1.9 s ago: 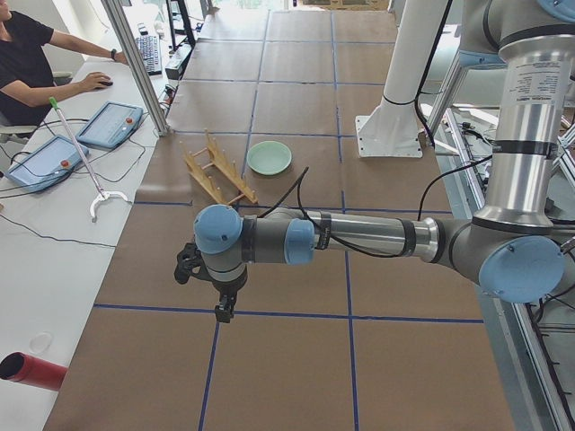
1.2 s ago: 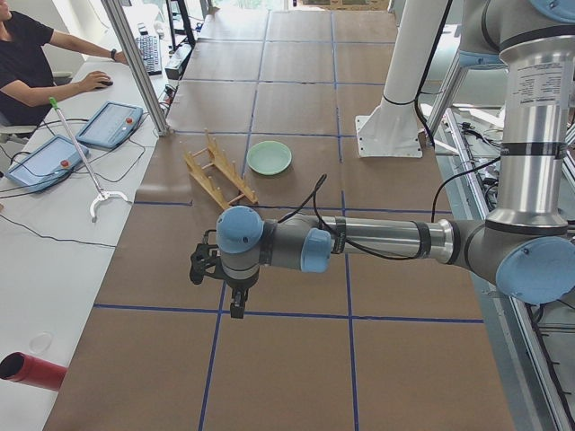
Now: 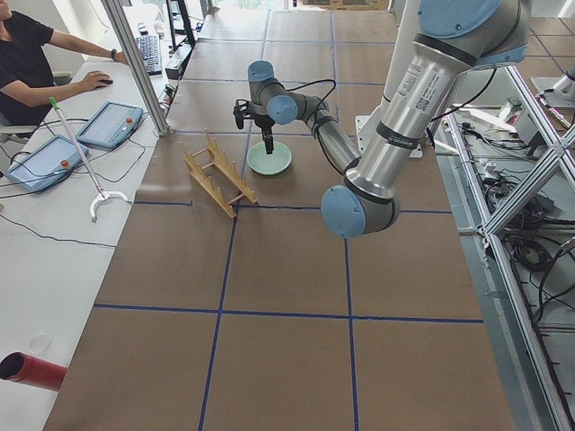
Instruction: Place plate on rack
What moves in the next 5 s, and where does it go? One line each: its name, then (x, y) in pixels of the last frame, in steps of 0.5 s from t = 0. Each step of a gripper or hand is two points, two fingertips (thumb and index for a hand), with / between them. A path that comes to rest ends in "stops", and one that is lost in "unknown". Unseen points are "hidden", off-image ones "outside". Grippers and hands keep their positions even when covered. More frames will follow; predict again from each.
light green plate: (269, 157) (269, 157) (269, 157) (269, 157) (269, 157) (269, 157) (263, 151) (257, 144) (235, 132) (210, 118) (193, 111)
robot gripper: (270, 154)/(270, 150) (264, 146)/(264, 142) (264, 147)/(264, 142) (264, 148)/(264, 143) (265, 149)/(265, 145) (267, 150)/(267, 146) (261, 138)/(261, 135) (255, 126)/(256, 123) (234, 119)/(236, 116) (209, 112)/(211, 109) (194, 112)/(196, 108)

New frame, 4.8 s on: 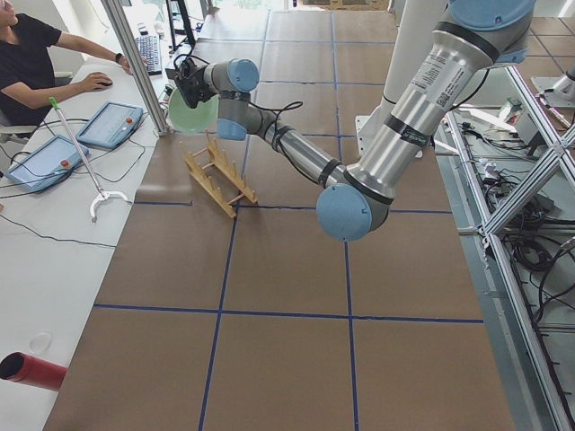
light green plate: (192, 109) (194, 117) (195, 124) (196, 129) (196, 134) (197, 137) stops
robot gripper: (192, 108)/(195, 104) (196, 120)/(199, 116) (198, 127)/(201, 124) (198, 131)/(201, 128) (198, 136)/(201, 132) (200, 137)/(204, 133) (204, 136)/(209, 132) (207, 136)/(213, 132) (212, 166)/(218, 161) (218, 222)/(223, 218) (225, 277)/(228, 273)
hand on the right: (128, 74)/(146, 65) (125, 70)/(135, 64) stops

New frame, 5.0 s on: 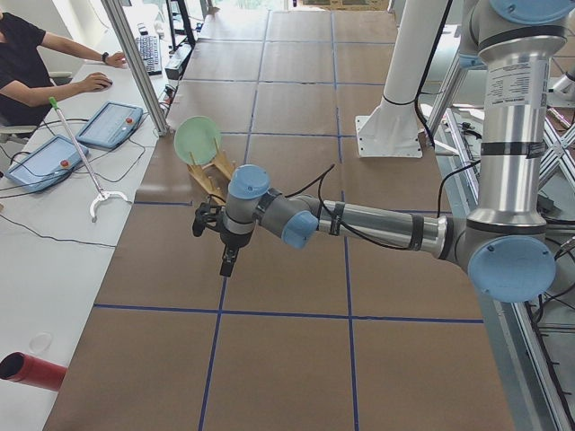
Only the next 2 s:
robot gripper: (225, 277)/(227, 272) (234, 293)/(236, 288) (243, 310)/(245, 305) (248, 318)/(250, 313) (249, 319)/(251, 313)

